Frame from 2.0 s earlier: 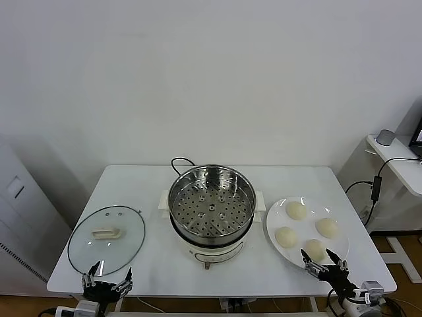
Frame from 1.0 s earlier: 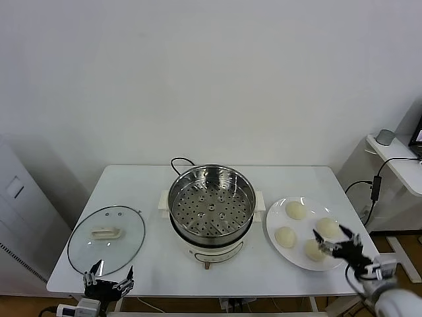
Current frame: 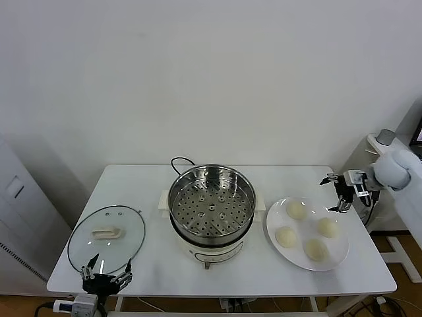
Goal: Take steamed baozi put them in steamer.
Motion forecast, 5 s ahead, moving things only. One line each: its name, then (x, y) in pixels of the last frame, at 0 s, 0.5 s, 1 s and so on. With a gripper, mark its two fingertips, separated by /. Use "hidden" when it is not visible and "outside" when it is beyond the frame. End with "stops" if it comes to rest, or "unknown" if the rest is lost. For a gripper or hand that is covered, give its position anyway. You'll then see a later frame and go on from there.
white baozi: (296, 211) (296, 211) (296, 211) (296, 211) (295, 210) (299, 205) (276, 193) (246, 179) (220, 169) (211, 178) (207, 184)
robot's left gripper: (99, 256)/(129, 260) (97, 258)/(127, 262) (96, 259)/(126, 262) (96, 260)/(126, 263) (97, 260)/(127, 263) (98, 259)/(128, 263) (97, 256)/(127, 260) (94, 253)/(124, 256) stops
robot's right gripper: (322, 187)/(328, 211) (308, 196)/(316, 218) (300, 200)/(307, 221) (296, 202)/(303, 223) (295, 203)/(300, 220) (300, 203)/(303, 213) (285, 176)/(289, 186) (241, 161)/(249, 170) (213, 168)/(224, 173) (205, 177)/(216, 181) (201, 183)/(216, 187)

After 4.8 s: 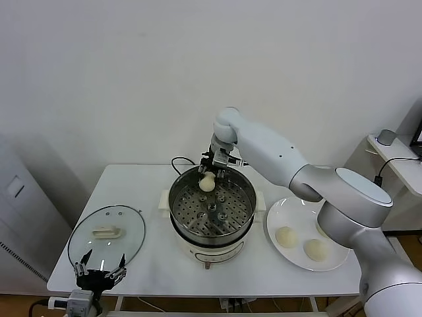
white baozi: (286, 237) (286, 237) (286, 237) (286, 237) (286, 237) (286, 237) (286, 237) (286, 237) (286, 237) (288, 225) (282, 197)
robot's left gripper: (92, 253)/(123, 256) (92, 252)/(123, 255) (92, 253)/(123, 256) (97, 251)/(127, 253) (98, 254)/(128, 256) (98, 254)/(128, 257) (99, 255)/(129, 258) (99, 255)/(129, 258) (100, 256)/(130, 259) (103, 254)/(133, 258) (102, 249)/(132, 252)
robot's right gripper: (203, 182)/(214, 185) (200, 181)/(222, 187) (216, 157)/(237, 171) (276, 153)/(287, 175) (294, 195)/(303, 218) (291, 223)/(301, 246) (287, 226)/(296, 249) (283, 229)/(292, 251) (285, 231)/(291, 247) (289, 225)/(293, 236) (285, 190)/(288, 202)

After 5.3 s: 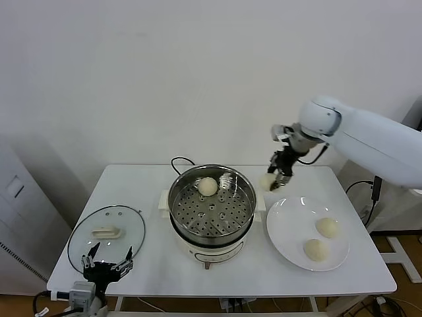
white baozi: (268, 182) (224, 184) (195, 200) (187, 209) stops
robot's left gripper: (101, 246)/(131, 249) (98, 243)/(128, 245) (100, 241)/(131, 244) (103, 240)/(133, 243) (102, 241)/(132, 244) (102, 244)/(132, 246) (101, 253)/(131, 255) (103, 256)/(133, 258) (105, 259)/(134, 260) stops
robot's right gripper: (269, 178)/(271, 190) (223, 181)/(225, 193) (197, 196)/(198, 209) (190, 197)/(192, 219) (207, 180)/(209, 203) (281, 168)/(286, 192) (311, 209)/(323, 233) (316, 227)/(328, 251) (314, 235)/(324, 260) (313, 239)/(323, 263) (317, 242)/(322, 256)

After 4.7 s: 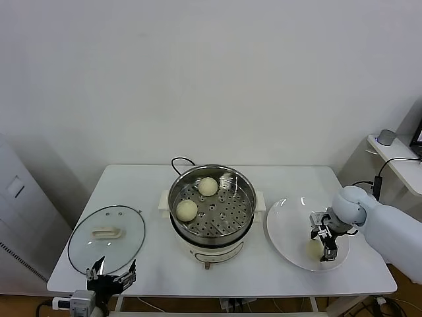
white baozi: (316, 250) (317, 245) (301, 209) (275, 205) (246, 209) (218, 214) (216, 218) (215, 222) (213, 226) stops
robot's left gripper: (104, 260)/(134, 261) (105, 259)/(134, 261) (102, 253)/(132, 255) (99, 248)/(130, 251) (98, 248)/(128, 250) (98, 248)/(129, 250) (98, 247)/(128, 250) (99, 248)/(129, 250) (103, 246)/(133, 248) (111, 247)/(140, 249) (111, 253)/(139, 254)
robot's right gripper: (315, 240)/(322, 260) (318, 240)/(323, 252) (305, 205)/(309, 216) (250, 180)/(257, 191) (220, 194)/(233, 199) (212, 216)/(225, 216) (206, 228)/(222, 227) (204, 217)/(231, 219) (240, 175)/(261, 194) (300, 183)/(312, 206) (320, 201)/(330, 223)

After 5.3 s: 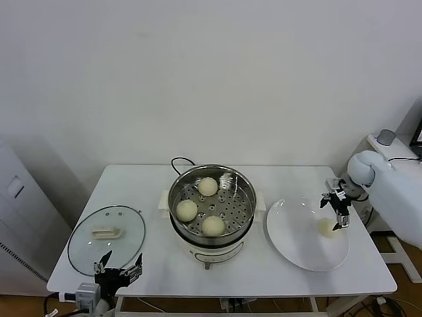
white baozi: (328, 228) (328, 228) (328, 228) (327, 228) (328, 226) (309, 205) (274, 178) (239, 180) (233, 193) (234, 197) (235, 198)
robot's left gripper: (112, 254)/(140, 255) (113, 254)/(141, 256) (113, 255)/(142, 256) (114, 255)/(142, 257) (115, 255)/(143, 256) (114, 253)/(142, 254) (112, 248)/(141, 250) (112, 245)/(141, 247) stops
robot's right gripper: (324, 209)/(334, 231) (325, 214)/(334, 235) (325, 218)/(334, 240) (325, 220)/(334, 241) (327, 223)/(331, 235) (321, 201)/(324, 211) (275, 177)/(277, 186) (240, 180)/(242, 190) (235, 192)/(237, 201) (235, 191)/(238, 208) (235, 175)/(238, 198)

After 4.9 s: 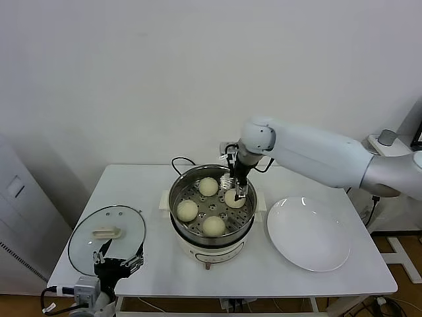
robot's left gripper: (112, 242)/(141, 244) (105, 233)/(135, 233) (104, 220)/(134, 221) (85, 207)/(114, 215) (97, 211)/(107, 228) (95, 220)/(99, 238) (93, 221)/(97, 238) (92, 218)/(98, 235) (95, 214)/(101, 230) (93, 211)/(100, 227) (94, 208)/(102, 224)
robot's right gripper: (235, 179)/(238, 202) (235, 146)/(232, 169) (269, 104)/(251, 121) (314, 143)/(293, 144) (332, 178)/(311, 174) (335, 191)/(314, 185) (334, 197)/(312, 191) (334, 200)/(313, 194) (333, 203)/(312, 197) (332, 207)/(311, 200) (330, 208)/(309, 201)

